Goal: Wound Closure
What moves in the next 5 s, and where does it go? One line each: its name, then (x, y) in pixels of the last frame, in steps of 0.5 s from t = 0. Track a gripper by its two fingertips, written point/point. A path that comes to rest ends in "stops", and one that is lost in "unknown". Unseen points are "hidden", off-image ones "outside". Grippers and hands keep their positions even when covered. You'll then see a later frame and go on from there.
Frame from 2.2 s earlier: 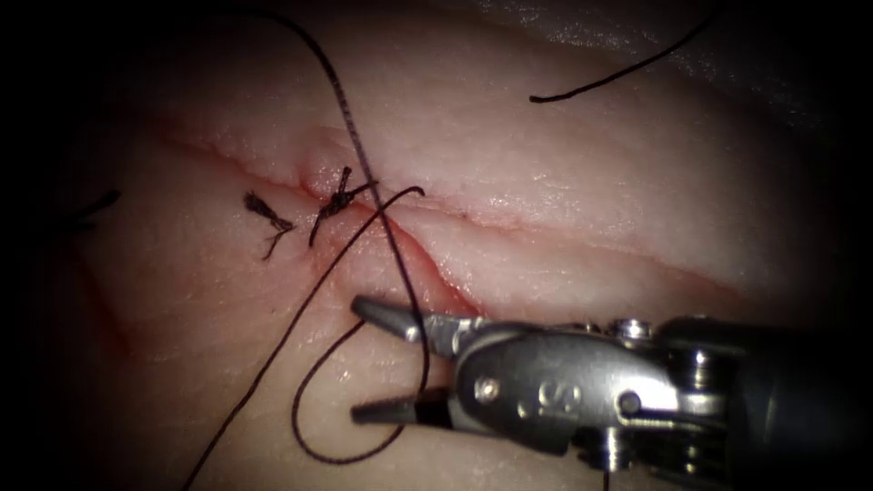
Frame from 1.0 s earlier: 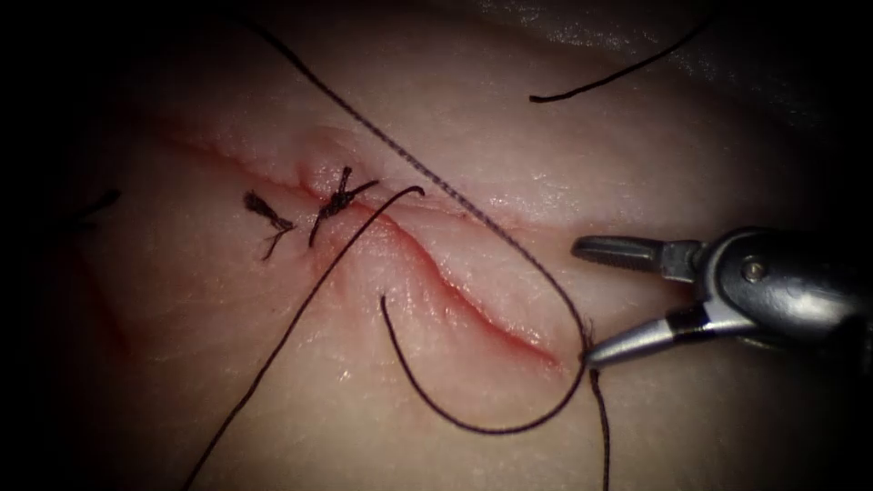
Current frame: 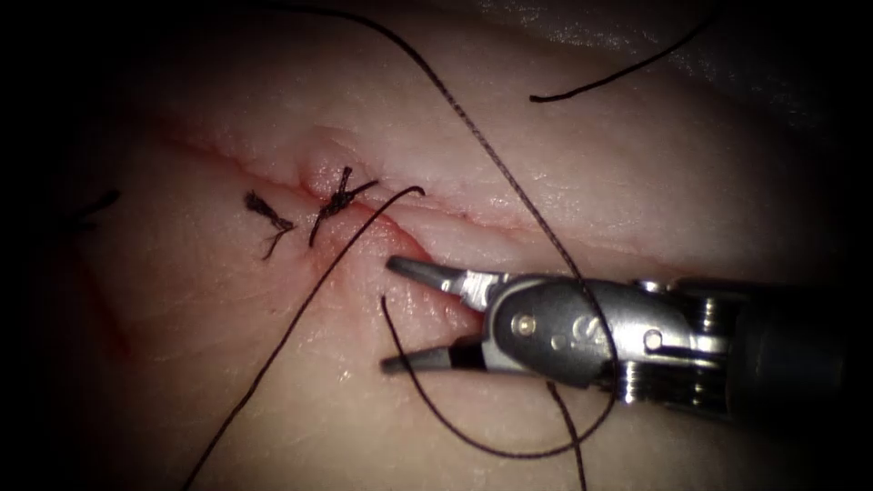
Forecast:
black suture thread: (420, 256) (425, 248) (430, 239) (416, 252) (430, 252) (436, 252) (436, 245) (436, 239) (436, 235) (437, 226) (441, 199)
curved suture needle: hidden hidden hidden (79, 108) (87, 119) (94, 124) (100, 126) (105, 128) (113, 131) (119, 134) (122, 136)
left gripper: outside outside outside outside (38, 120)/(44, 138) (48, 124)/(53, 142) (53, 126)/(59, 145) (59, 128)/(65, 149) (66, 130)/(75, 153) (73, 133)/(82, 157) (76, 137)/(84, 160)
right gripper: (389, 263)/(382, 366) (367, 339)/(364, 400) (345, 415)/(345, 434) outside (381, 325)/(387, 456) (363, 288)/(368, 394) outside outside outside (366, 321)/(373, 424) (356, 385)/(360, 444)

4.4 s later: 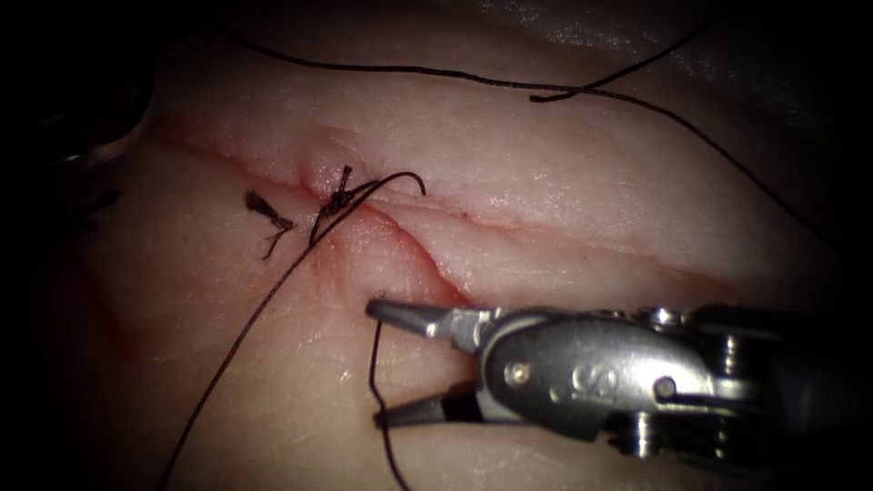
black suture thread: (436, 232) (440, 205) (443, 177) (458, 185) (471, 192) (473, 206) (487, 233) (503, 206) (514, 205) (524, 233) (521, 236)
curved suture needle: (119, 134) (121, 136) (124, 138) (126, 138) (137, 130) (181, 89) (218, 56) (223, 82) (232, 87) (263, 53) (286, 58)
left gripper: (72, 132)/(82, 157) (75, 136)/(84, 160) (78, 140)/(86, 162) (82, 141)/(90, 163) (97, 131)/(106, 155) (156, 79)/(164, 108) (203, 46)/(211, 72) (210, 69)/(219, 96) (221, 74)/(229, 100) (261, 41)/(268, 62) (320, 43)/(327, 62)
right gripper: (368, 308)/(375, 420) (358, 372)/(363, 440) (348, 436)/(351, 460) (353, 432)/(364, 477) (364, 402)/(380, 475) (383, 292)/(390, 408) (341, 303)/(348, 397) (322, 411)/(326, 456) (307, 489)/(310, 489) outside outside

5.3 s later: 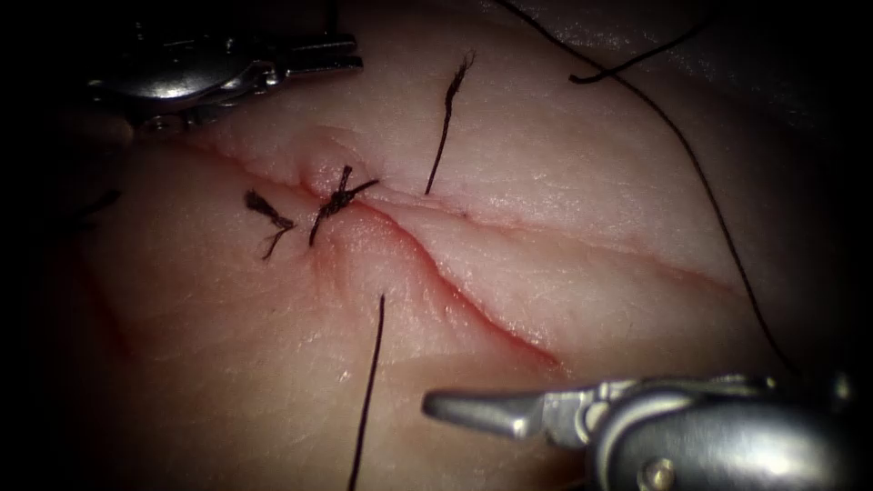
black suture thread: (518, 239) (532, 293) (540, 263) (546, 236) (539, 199) (533, 163) (532, 154) (532, 156) (447, 170) (391, 183) (393, 184)
left gripper: (355, 44)/(362, 63) (319, 80)/(323, 87) (290, 92)/(298, 114) (268, 105)/(277, 135) (272, 125)/(277, 146) (283, 124)/(284, 284) (368, 132)/(368, 311) (500, 155)/(501, 210) (366, 142)/(370, 168) (294, 93)/(300, 117) (285, 84)/(290, 109)
right gripper: (424, 404)/(427, 489) (495, 254)/(480, 376) (470, 192)/(426, 270) (440, 142)/(393, 174) (424, 115)/(420, 123) (454, 83)/(418, 106) (459, 85)/(403, 119) (437, 100)/(385, 138) (473, 110)/(416, 157) (476, 130)/(420, 215) (313, 213)/(265, 317)

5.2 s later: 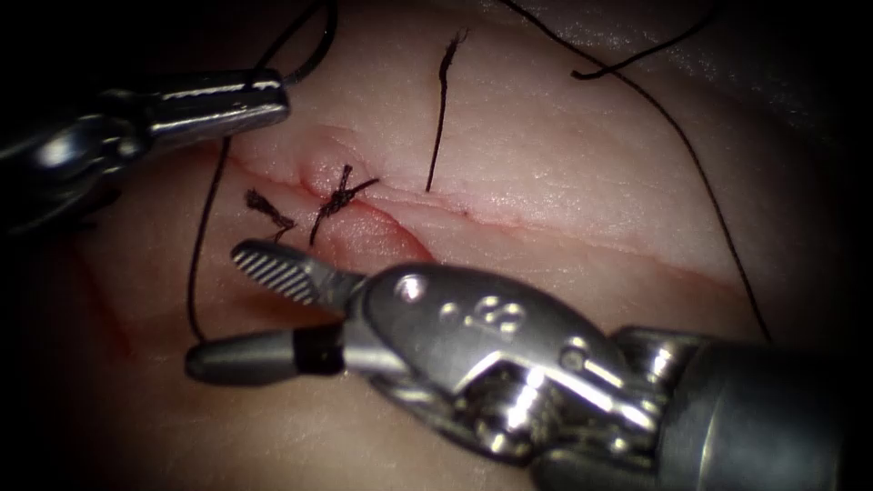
black suture thread: (396, 184) (407, 180) (437, 173) (490, 168) (498, 177) (498, 177) (498, 184) (469, 213) (452, 220) (456, 224) (462, 236)
black thread offcut: (648, 53) (648, 53) (648, 53) (648, 53) (648, 53) (648, 53) (648, 53) (651, 35) (647, 19) (598, 5) (587, 4)
left gripper: (281, 82)/(286, 108) (292, 92)/(297, 121) (297, 80)/(312, 143) (322, 52)/(376, 211) (423, 53)/(482, 187) (416, 86)/(472, 263) (383, 136)/(389, 161) (232, 191)/(238, 213) (129, 200)/(132, 218) (151, 177)/(156, 200) (201, 186)/(208, 207)
right gripper: (235, 252)/(188, 363) (205, 252)/(181, 311) (211, 259)/(205, 276) (324, 266)/(317, 280) (355, 266)/(348, 281) (357, 266)/(351, 281) (352, 270)/(345, 285) (392, 224)/(359, 306) (436, 203)/(409, 323) (407, 219)/(399, 255) (333, 225)/(327, 239)

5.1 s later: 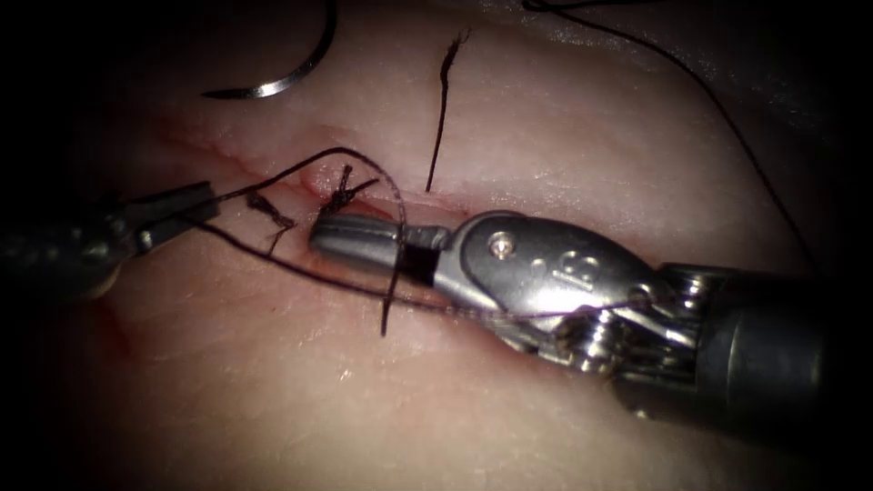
black suture thread: (464, 239) (473, 254) (480, 258) (488, 232) (496, 198) (496, 209) (491, 239) (505, 218) (518, 239) (518, 239) (511, 225)
left gripper: (211, 190)/(218, 210) (286, 234)/(293, 255) (343, 238)/(348, 262) (375, 180)/(378, 204) (398, 130)/(398, 152) (372, 137)/(371, 156) (319, 170)/(318, 191) (333, 162)/(334, 181) (415, 256)/(416, 277) (416, 228)/(417, 247) (423, 205)/(423, 222)
right gripper: (316, 225)/(311, 240) (297, 175)/(272, 220) (286, 171)/(251, 235) (262, 225)/(248, 271) (243, 220)/(221, 316) (254, 218)/(233, 323) (284, 195)/(265, 300) (345, 127)/(312, 195) (377, 128)/(342, 176) (439, 162)/(387, 199) (442, 162)/(366, 188)

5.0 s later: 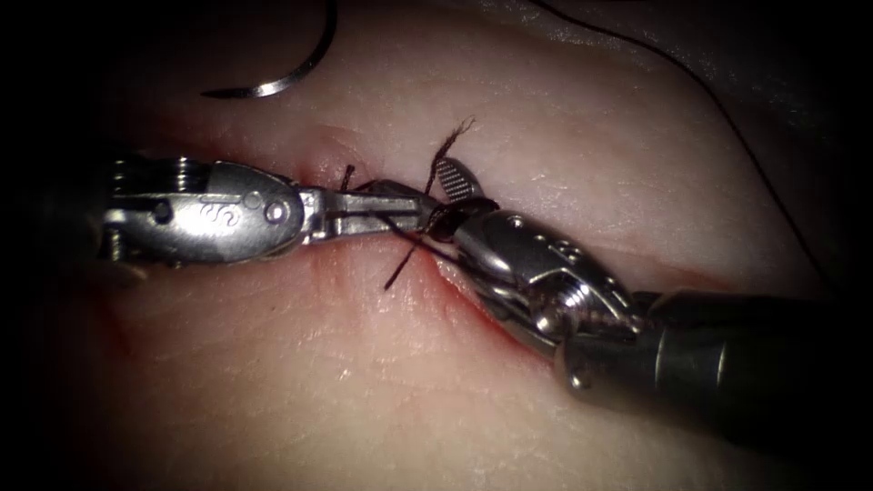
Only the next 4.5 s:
black suture thread: (511, 225) (507, 215) (505, 206) (512, 170) (466, 165) (422, 169) (412, 172) (391, 182) (402, 189) (411, 191)
left gripper: (423, 205)/(423, 222) (420, 193)/(421, 212) (394, 171)/(395, 190) (363, 63)/(363, 78) outside outside outside outside outside outside
right gripper: (442, 162)/(366, 188) (420, 147)/(392, 160) (410, 143)/(401, 151) (390, 172)/(377, 181) (398, 221)/(385, 230) (392, 274)/(377, 285) (384, 283)/(369, 294) (347, 291)/(333, 301) (370, 295)/(310, 346) (390, 299)/(309, 384)

